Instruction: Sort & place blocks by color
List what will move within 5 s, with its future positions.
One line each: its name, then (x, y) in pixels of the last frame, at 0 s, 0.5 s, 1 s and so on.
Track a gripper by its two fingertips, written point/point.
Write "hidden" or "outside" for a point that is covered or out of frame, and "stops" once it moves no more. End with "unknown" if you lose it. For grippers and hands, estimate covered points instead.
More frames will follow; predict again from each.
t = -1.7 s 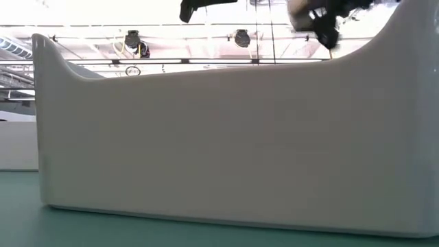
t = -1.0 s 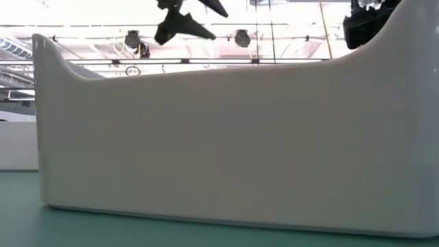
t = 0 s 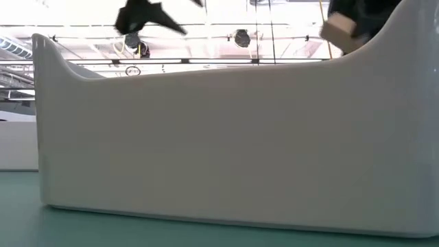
natural wooden block: (342, 33) hidden hidden hidden (239, 5) (162, 38) (65, 93) hidden hidden hidden hidden
left gripper: (186, 34)/(203, 6) outside outside (251, 1)/(255, 0) (243, 5)/(247, 0) (171, 43)/(167, 35) (75, 99)/(68, 90) (42, 120)/(47, 114) (41, 122)/(62, 117) (41, 120)/(69, 116) (42, 119)/(69, 114)
right gripper: (352, 37)/(344, 41) (279, 11)/(280, 12) (239, 0)/(243, 0) (242, 7)/(246, 2) (280, 42)/(282, 10) (351, 68)/(363, 45) (390, 73)/(412, 63) outside outside outside outside

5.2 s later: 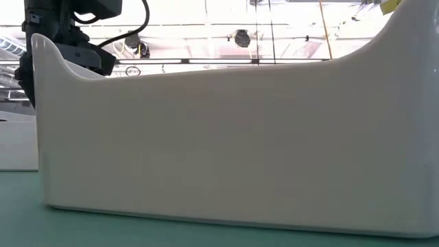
teal block: hidden hidden (355, 15) (318, 1) (303, 3) hidden hidden hidden hidden hidden hidden
left gripper: (42, 118)/(69, 114) (62, 116)/(91, 111) (82, 114)/(114, 109) (102, 105)/(134, 94) (123, 89)/(145, 74) (166, 69)/(182, 39) (196, 47)/(209, 15) (203, 36)/(214, 2) (203, 36)/(214, 2) (199, 28)/(210, 1) (191, 10)/(201, 0)
right gripper: outside outside (355, 5)/(361, 30) (317, 1)/(324, 4) (300, 3)/(307, 5) (357, 67)/(367, 71) (375, 85)/(387, 88) (372, 85)/(394, 88) (403, 61)/(423, 64) (420, 45)/(438, 48) outside

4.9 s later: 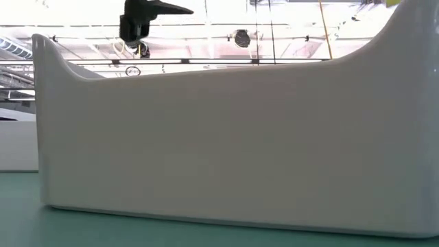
left gripper: (193, 12)/(203, 0) (182, 1)/(192, 0) (182, 2)/(192, 0) (181, 4)/(191, 0) (181, 7)/(191, 0) (185, 12)/(194, 0) (196, 8)/(205, 0) (201, 9)/(210, 0) (180, 0)/(188, 0) outside outside
right gripper: outside outside outside outside outside outside outside outside (328, 60)/(333, 67) (384, 85)/(395, 88) (383, 91)/(394, 93)

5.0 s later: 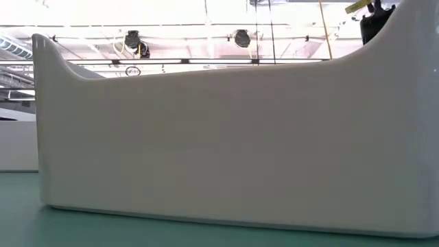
left gripper: outside outside outside outside outside outside outside outside outside (196, 9)/(189, 0) (210, 14)/(202, 0)
right gripper: (383, 91)/(394, 93) (382, 92)/(393, 94) (381, 92)/(392, 95) (374, 86)/(387, 92) (357, 72)/(373, 85) (323, 43)/(330, 66) (303, 8)/(302, 39) (315, 0)/(311, 28) (338, 0)/(333, 19) outside outside

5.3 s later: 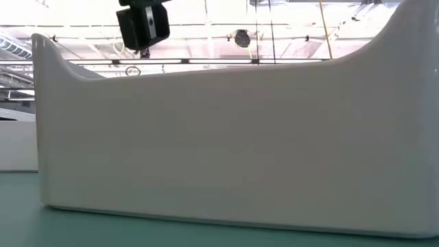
left gripper: (216, 0)/(206, 0) (213, 0)/(202, 0) (213, 0)/(201, 0) (213, 0)/(199, 0) (213, 0)/(199, 0) (216, 0)/(200, 0) (222, 0)/(207, 0) (226, 0)/(212, 0) (227, 0)/(215, 0) (229, 0)/(217, 0) (231, 0)/(220, 0)

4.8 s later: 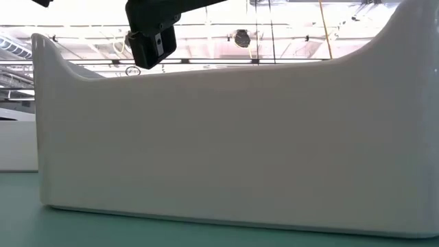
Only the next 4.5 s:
left gripper: (230, 0)/(217, 0) (232, 0)/(223, 0) (252, 36)/(255, 0) (259, 35)/(265, 7) (251, 35)/(256, 13) (247, 41)/(250, 22) (233, 48)/(237, 34) (209, 49)/(213, 40) (163, 59)/(167, 52) (152, 43)/(155, 37)
right gripper: outside outside outside outside (255, 55)/(254, 61) (238, 80)/(240, 85) (244, 88)/(246, 92) (245, 72)/(247, 76) (274, 78)/(276, 82) (285, 84)/(287, 88)

